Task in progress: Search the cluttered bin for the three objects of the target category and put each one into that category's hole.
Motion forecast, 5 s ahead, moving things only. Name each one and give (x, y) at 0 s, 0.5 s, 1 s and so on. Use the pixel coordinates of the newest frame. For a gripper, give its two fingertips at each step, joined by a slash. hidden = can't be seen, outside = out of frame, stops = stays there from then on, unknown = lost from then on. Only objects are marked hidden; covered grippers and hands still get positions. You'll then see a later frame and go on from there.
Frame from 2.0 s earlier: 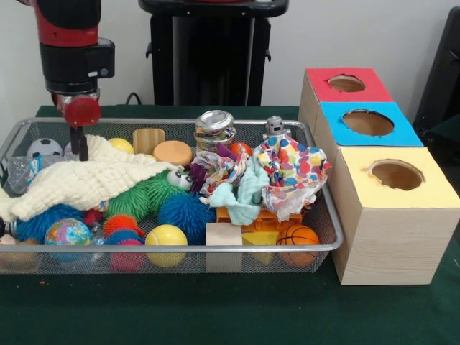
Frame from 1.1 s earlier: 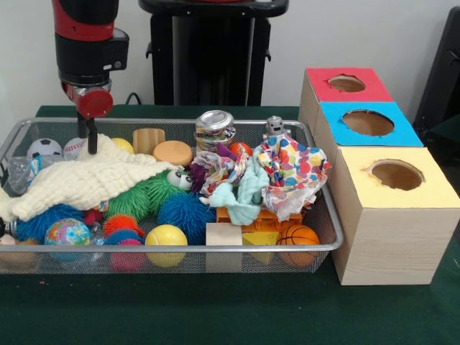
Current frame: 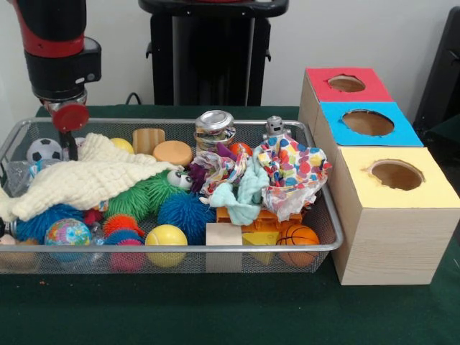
crushed clear plastic bottle with blue label: (38, 176) (34, 177) (34, 173) (34, 171) (38, 174) (38, 174) (38, 174) (38, 174) (38, 174) (38, 174) (37, 164)
gripper: (68, 160)/(60, 148) (64, 161)/(56, 149) (56, 156)/(47, 143) (44, 145)/(35, 132) (28, 145)/(21, 131) outside outside (8, 175)/(2, 161) (10, 175)/(4, 162) (10, 179)/(4, 166) (14, 180)/(10, 166)

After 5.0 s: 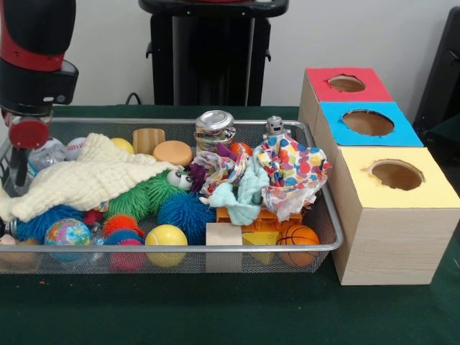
crushed clear plastic bottle with blue label: (37, 164) (35, 164) (35, 172) (34, 172) (34, 172) (40, 169) (49, 171) (45, 172) (41, 175) stops
gripper: (15, 180)/(10, 167) (13, 176)/(9, 162) (17, 169)/(13, 154) (14, 166)/(10, 151) (12, 168)/(10, 154) (18, 167)/(16, 153) (32, 170)/(30, 156) (28, 174)/(27, 160) (22, 189)/(21, 177) (22, 194)/(21, 182) (22, 193)/(21, 185)

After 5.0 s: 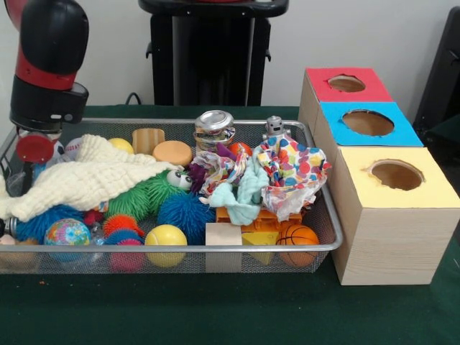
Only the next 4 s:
crushed clear plastic bottle with blue label: (40, 178) (40, 179) (47, 170) (60, 151) (65, 134) (65, 122) (85, 112) (111, 103) (121, 91)
gripper: (22, 193)/(21, 184) (21, 193)/(20, 185) (31, 188)/(30, 180) (46, 163)/(45, 155) (51, 151)/(49, 143) (46, 140)/(46, 133) (84, 128)/(81, 120) (107, 124)/(102, 116) (98, 111)/(93, 104)

